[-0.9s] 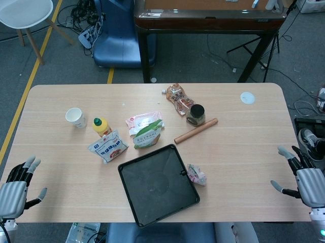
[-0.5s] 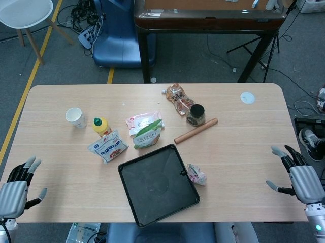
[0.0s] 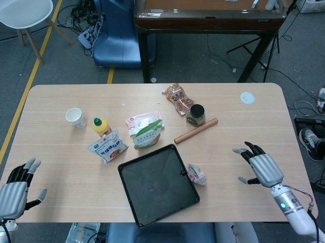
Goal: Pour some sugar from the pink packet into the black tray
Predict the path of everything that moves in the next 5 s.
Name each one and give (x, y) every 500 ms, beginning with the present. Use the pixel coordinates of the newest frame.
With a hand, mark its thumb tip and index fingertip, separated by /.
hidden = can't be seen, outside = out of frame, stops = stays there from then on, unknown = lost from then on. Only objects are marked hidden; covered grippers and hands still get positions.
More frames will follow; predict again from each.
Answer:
pink sugar packet: (197, 175) (197, 175) (197, 175) (197, 175) (196, 174) (192, 171) (189, 167) (188, 163) (187, 157) (185, 153) (187, 154)
left robot hand: (46, 190)/(40, 161) (46, 190)/(41, 161) (47, 191)/(42, 162) (48, 191)/(43, 162) (47, 192)/(42, 163) (45, 192)/(41, 164) (43, 192)/(38, 164) (42, 192)/(36, 164) (41, 192)/(35, 164) stops
right robot hand: (239, 178)/(233, 150) (214, 180)/(204, 156) (207, 181)/(198, 160) (202, 183)/(194, 164) (199, 183)/(193, 168) (199, 177)/(195, 166) (197, 170)/(191, 161) (192, 168)/(186, 159) (186, 165)/(180, 155) (181, 162)/(175, 153) (184, 164)/(178, 155)

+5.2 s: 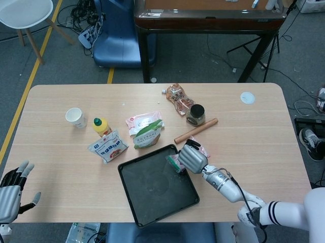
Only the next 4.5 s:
pink sugar packet: (188, 155) (191, 160) (196, 161) (201, 165) (197, 174) (194, 176) (195, 175) (195, 174) stops
left robot hand: (40, 193)/(34, 164) (42, 192)/(36, 164) (44, 192)/(39, 163) (47, 192)/(42, 163) (49, 192)/(44, 163) (50, 192)/(45, 164) (50, 193)/(45, 164) (49, 193)/(44, 164) stops
right robot hand: (186, 165)/(180, 156) (194, 166)/(190, 157) (199, 169)/(200, 159) (203, 173)/(205, 162) (199, 180)/(199, 171) (200, 183)/(197, 171) (200, 184)/(191, 160) (191, 181)/(181, 160) (188, 179)/(179, 162) (193, 183)/(183, 158)

